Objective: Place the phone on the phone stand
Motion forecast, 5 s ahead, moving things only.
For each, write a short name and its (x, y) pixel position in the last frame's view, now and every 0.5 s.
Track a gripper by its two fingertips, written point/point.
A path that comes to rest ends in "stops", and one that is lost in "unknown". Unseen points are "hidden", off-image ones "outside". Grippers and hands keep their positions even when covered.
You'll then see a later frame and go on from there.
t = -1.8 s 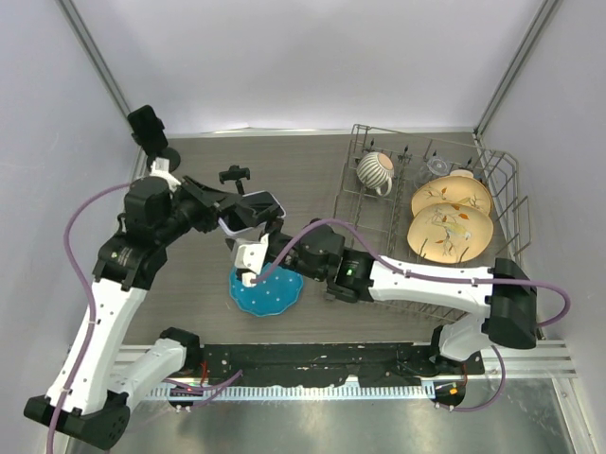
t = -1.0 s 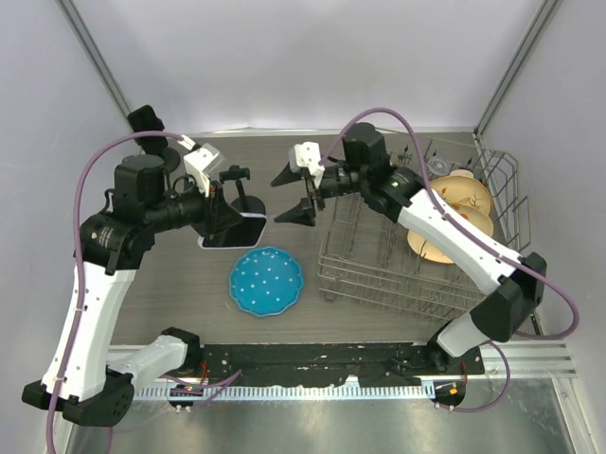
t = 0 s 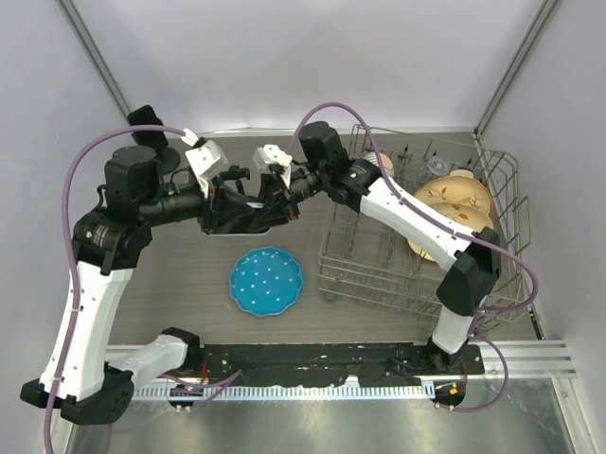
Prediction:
phone in lavender case: (239, 219) (249, 191) (256, 166) (260, 170) (256, 160) (167, 168) (190, 182) (196, 181) (201, 181) (203, 180) (215, 176)
robot's left gripper: (248, 202)/(251, 206) (208, 175)/(241, 185) (222, 167)/(249, 175) (251, 150)/(257, 160) (245, 138)/(248, 140) (152, 150)/(157, 148) (179, 163)/(184, 163) (186, 163)/(190, 163) (191, 163)/(195, 163) (191, 161)/(196, 161) (212, 161)/(216, 161)
robot's right gripper: (249, 227)/(247, 224) (254, 205)/(254, 201) (259, 182)/(257, 178) (261, 190)/(259, 187) (258, 188)/(252, 171) (246, 138)/(267, 132) (236, 177)/(253, 170) (244, 171)/(257, 165) (245, 170)/(255, 165) (244, 175)/(252, 171) (248, 172)/(249, 171)

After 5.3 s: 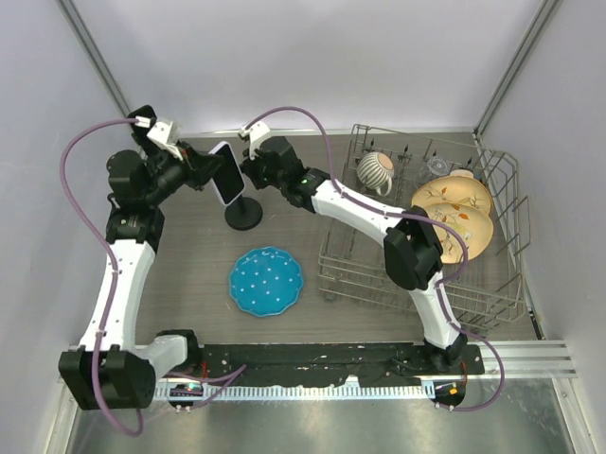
phone in lavender case: (226, 173) (243, 169) (253, 177) (255, 176) (255, 174) (240, 176) hidden hidden (232, 168) (242, 181) (248, 191)
black round-base phone stand: (241, 200) (243, 203) (242, 209) (241, 210) (239, 207) (232, 204) (244, 199) (227, 194) (226, 191) (242, 201) (251, 207)
robot's left gripper: (220, 155)/(224, 156) (243, 151)/(244, 154) (253, 160)/(254, 163) (255, 157)/(255, 161) (255, 154)/(255, 157) (239, 158)/(242, 161) (251, 159)/(255, 161) (224, 153)/(229, 154) (228, 158)/(232, 161) (244, 172)/(247, 175) (253, 183)/(254, 187)
robot's right gripper: (249, 170)/(250, 169) (252, 174)/(253, 172) (248, 176)/(249, 175) (248, 177)/(249, 176) (252, 174)/(252, 173) (249, 173)/(251, 172) (264, 170)/(266, 169) (240, 184)/(240, 184) (276, 144)/(283, 140) (258, 192)/(268, 165) (250, 194)/(251, 182)

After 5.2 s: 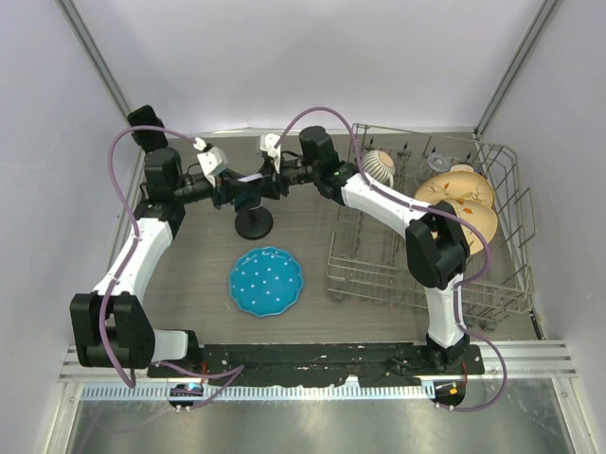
phone in lavender case: (249, 192) (252, 184) (261, 170) (260, 170) (260, 171) (261, 170) (258, 165) (268, 152) (264, 149) (259, 164) (260, 168)
black round-base phone stand: (252, 208) (252, 206) (254, 200) (254, 201) (254, 201) (255, 201) (253, 197) (274, 179) (274, 171) (266, 184) (265, 188)
robot's left gripper: (252, 182)/(254, 186) (239, 170)/(258, 194) (222, 173)/(243, 193) (230, 178)/(246, 196) (242, 176)/(251, 191) (250, 186)/(251, 186) (225, 176)/(246, 183) (193, 181)/(221, 181) (195, 181)/(223, 181) (232, 176)/(252, 188) (239, 157)/(257, 174)
robot's right gripper: (248, 193)/(249, 186) (249, 181)/(250, 178) (265, 167)/(266, 164) (264, 169)/(265, 166) (264, 169)/(265, 166) (264, 169)/(265, 166) (261, 165)/(263, 162) (273, 150)/(275, 147) (265, 146)/(266, 143) (260, 166)/(260, 163) (261, 170)/(261, 166)

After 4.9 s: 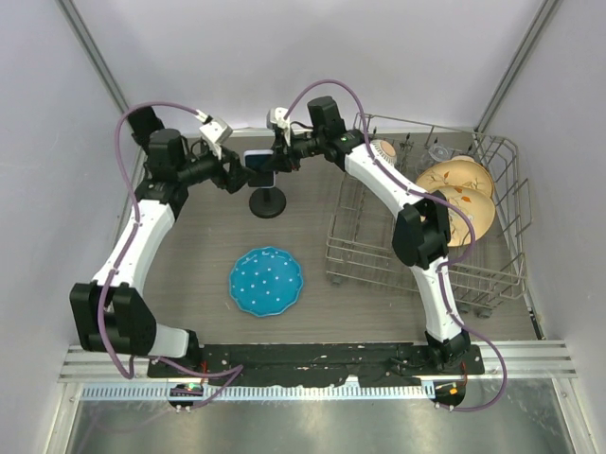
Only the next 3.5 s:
phone in lavender case: (259, 168) (261, 169) (241, 170) (171, 167) (138, 156) stops
black round-base phone stand: (265, 188) (266, 189) (247, 194) (180, 196) (148, 187) stops
robot's left gripper: (239, 157)/(255, 173) (245, 153)/(259, 169) (250, 161)/(252, 163) (161, 168)/(165, 168) (131, 155)/(134, 155) (114, 158)/(147, 150) (142, 177)/(172, 163) (228, 175)/(257, 193)
robot's right gripper: (261, 170)/(261, 166) (262, 171)/(262, 167) (263, 174)/(265, 159) (277, 140)/(292, 124) (283, 140)/(299, 125) (284, 141)/(299, 125) (297, 133)/(320, 119) (359, 124)/(392, 120)

